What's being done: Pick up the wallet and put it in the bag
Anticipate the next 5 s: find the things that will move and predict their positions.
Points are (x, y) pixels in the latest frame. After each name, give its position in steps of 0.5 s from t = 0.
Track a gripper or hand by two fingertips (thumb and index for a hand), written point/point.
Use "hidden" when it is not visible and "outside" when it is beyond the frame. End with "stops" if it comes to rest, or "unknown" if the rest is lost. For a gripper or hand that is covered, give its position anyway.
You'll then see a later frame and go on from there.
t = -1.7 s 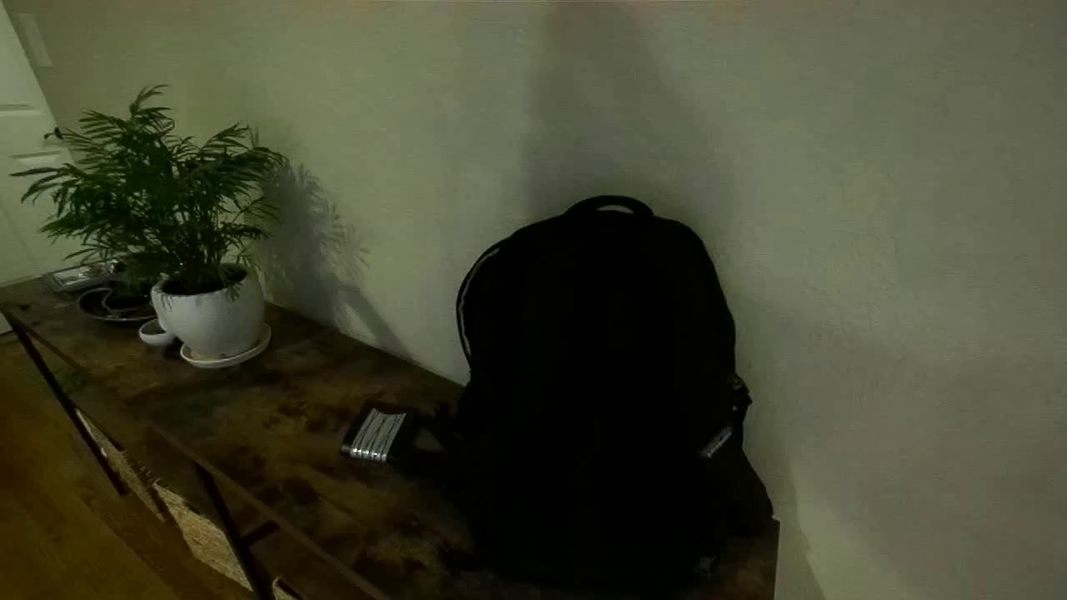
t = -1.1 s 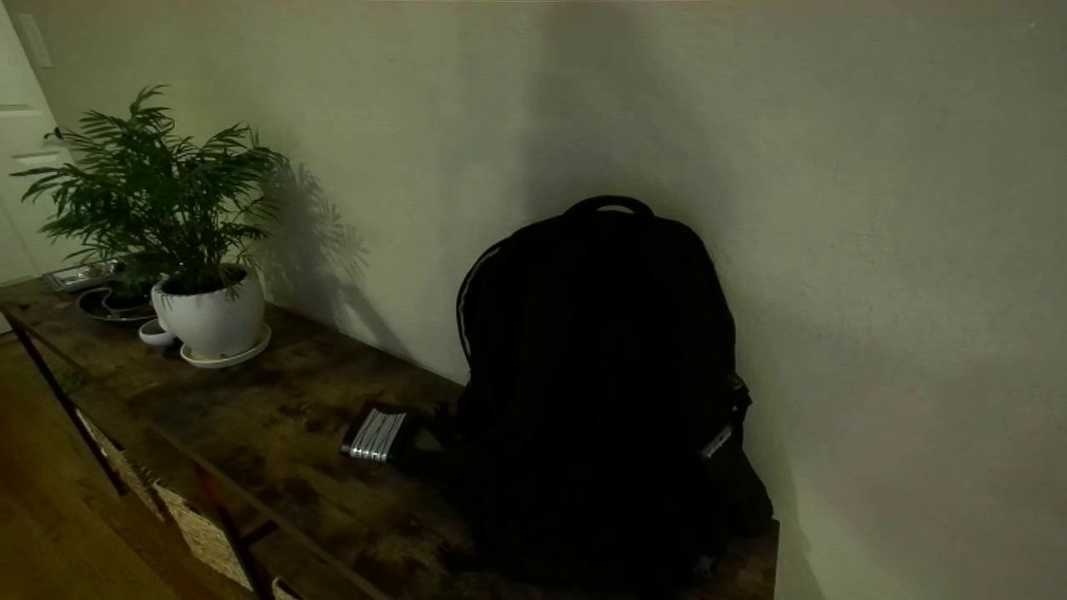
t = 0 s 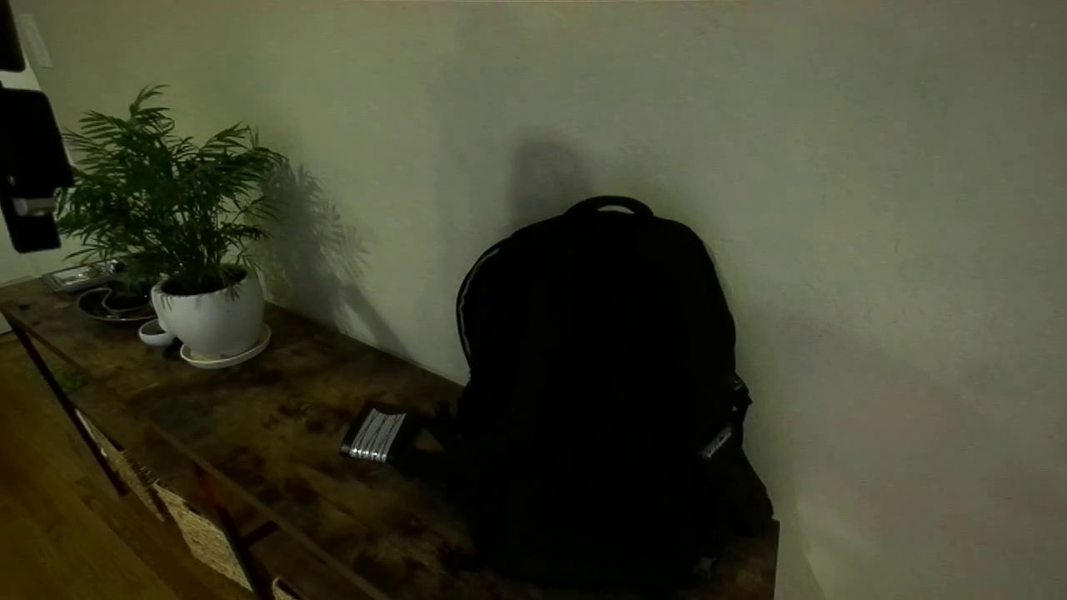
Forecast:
gripper: (42, 244)/outside (43, 243)/outside (136, 295)/(64, 277) (227, 355)/(161, 341) (261, 355)/(199, 343) (267, 362)/(206, 349) (315, 389)/(257, 380) (346, 402)/(291, 399) (360, 415)/(309, 414) (377, 420)/(329, 421) (392, 424)/(345, 426)

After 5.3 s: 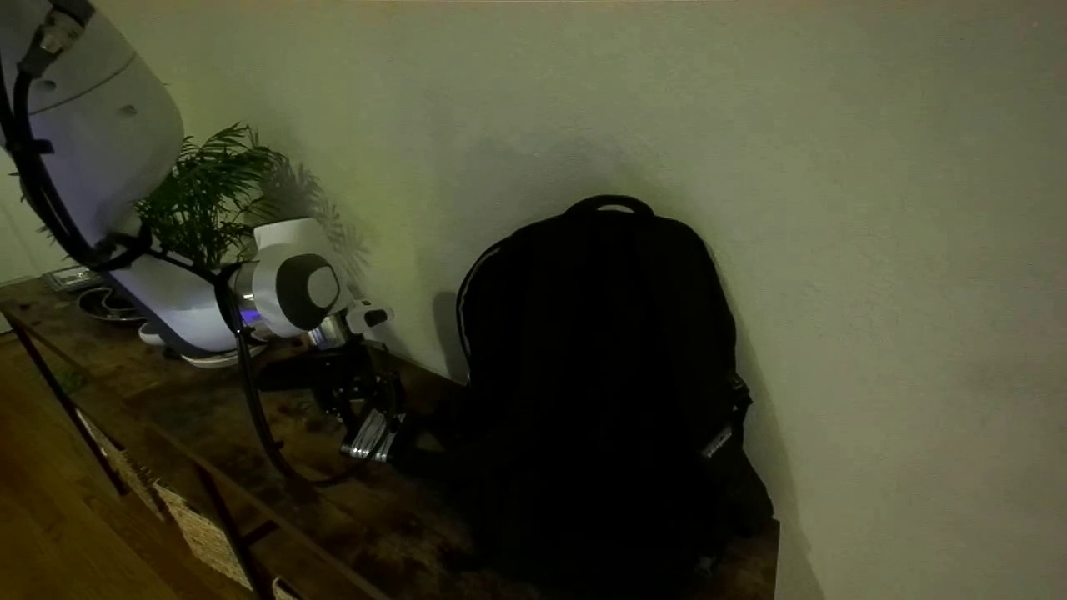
black and silver wallet: (378, 435) (391, 437) (392, 435) (381, 426) (363, 416) (349, 430) (347, 443) stops
gripper: (394, 428)/(356, 430) (386, 425)/(370, 427) (378, 424)/(375, 424) (369, 409)/(367, 409) (357, 392)/(355, 392) (352, 406)/(349, 405) (352, 426)/(349, 425) (356, 432)/(354, 431) (372, 437)/(369, 436) (379, 445)/(351, 433) (389, 441)/(337, 420)

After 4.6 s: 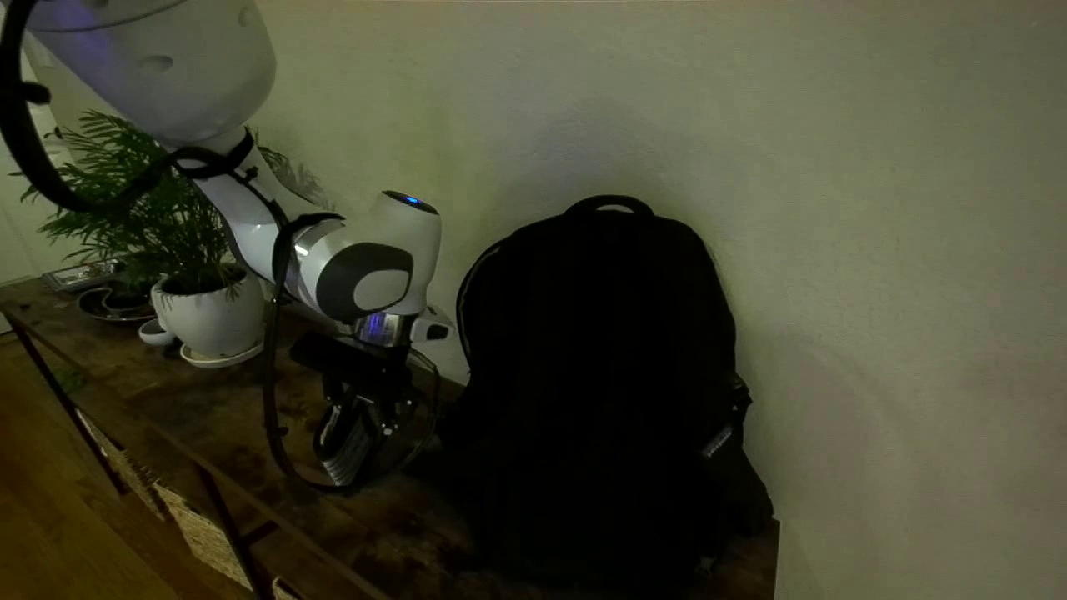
black and silver wallet: (347, 447) (342, 447) (337, 448) (315, 462) stops
gripper: (380, 444)/(347, 430) (390, 441)/(337, 419) (387, 434)/(333, 415) (377, 418)/(321, 403) (347, 409)/(288, 402) (324, 428)/(267, 427) (309, 437)/(254, 437) (314, 454)/(261, 456) (322, 449)/(272, 451) (324, 456)/(277, 462) (313, 459)/(290, 463)

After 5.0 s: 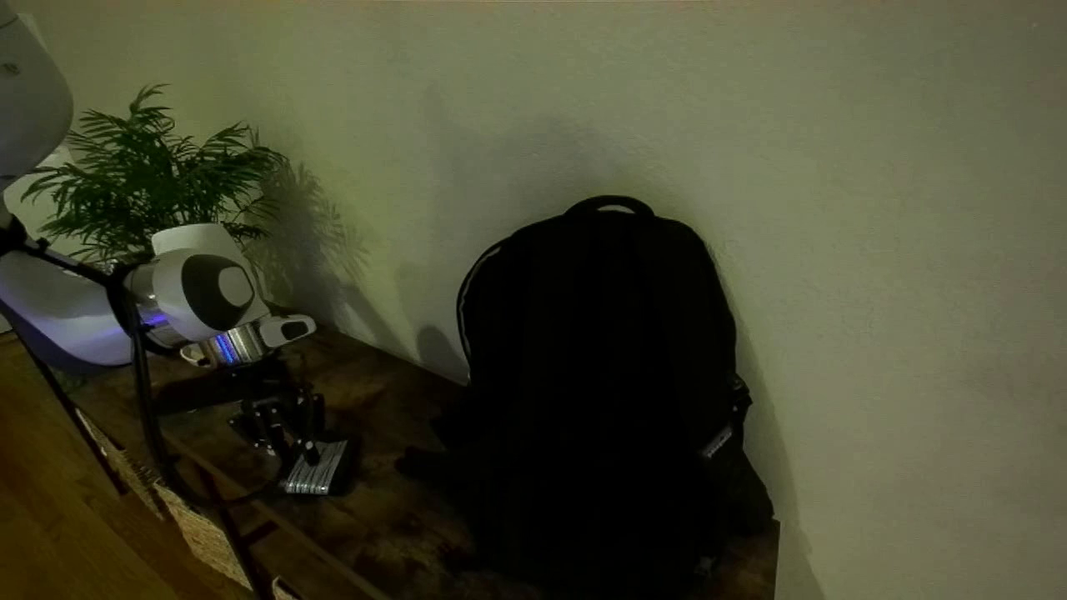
black and silver wallet: (318, 465) (316, 461) (313, 457) (316, 441) (317, 435) (318, 444) (320, 450) stops
gripper: (313, 459)/(290, 463) (307, 458)/(304, 459) (295, 444)/(293, 444) (310, 423)/(307, 422) (322, 413)/(320, 412) (318, 437)/(315, 436) (318, 436)/(316, 435) (335, 434)/(333, 433) (349, 435)/(344, 433) (360, 432)/(326, 420) (374, 424)/(319, 404)

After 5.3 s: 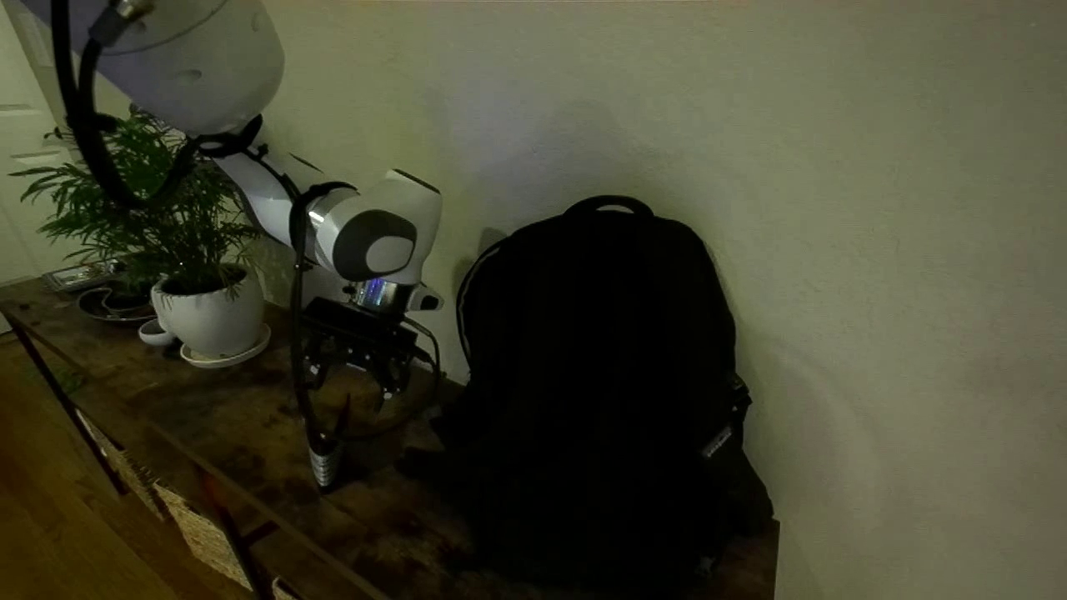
gripper: (378, 409)/(323, 390) (371, 382)/(314, 368) (349, 394)/(285, 392) (343, 412)/(277, 414) (346, 413)/(279, 417) (343, 423)/(277, 427) (349, 423)/(284, 427) (353, 422)/(289, 425) (347, 421)/(283, 422) (312, 419)/(245, 419) (302, 421)/(233, 422)

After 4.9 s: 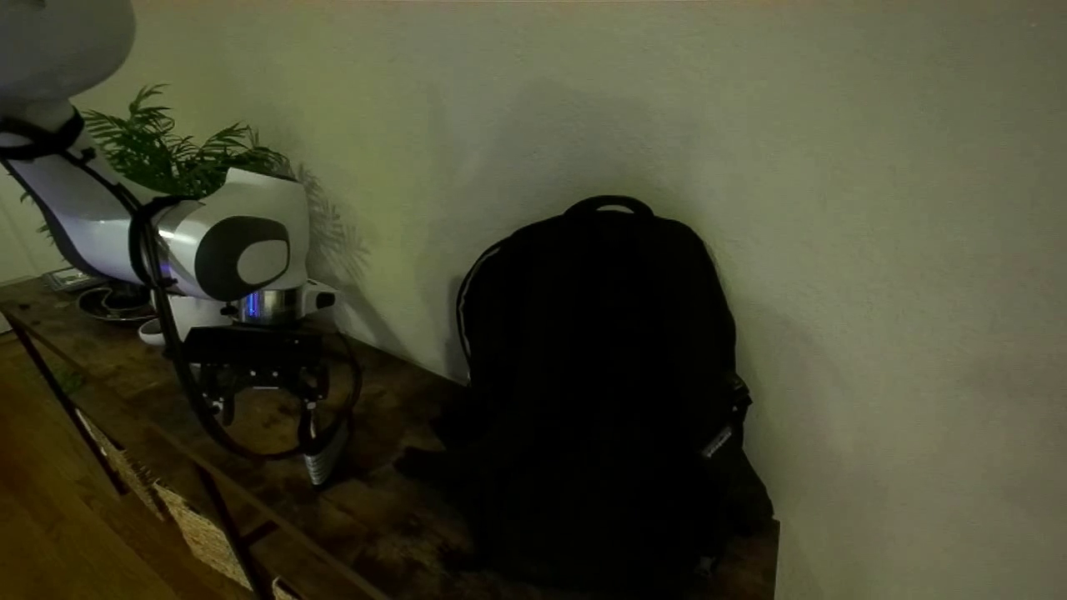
black and silver wallet: (322, 445) (329, 445) (334, 445) (357, 455) (367, 460) (367, 460) (367, 460) (367, 460) (367, 460) (369, 457) (373, 442)
human hand: outside outside outside outside outside outside outside outside (68, 181)/(60, 192) (57, 218)/(48, 230) outside
gripper: (303, 421)/(235, 421) (300, 415)/(231, 416) (307, 392)/(240, 394) (350, 369)/(287, 374) (397, 384)/(337, 389) (398, 412)/(340, 410) (410, 444)/(355, 434) (412, 447)/(361, 433) (409, 455)/(363, 440) (403, 447)/(381, 438) (399, 436)/(397, 435)

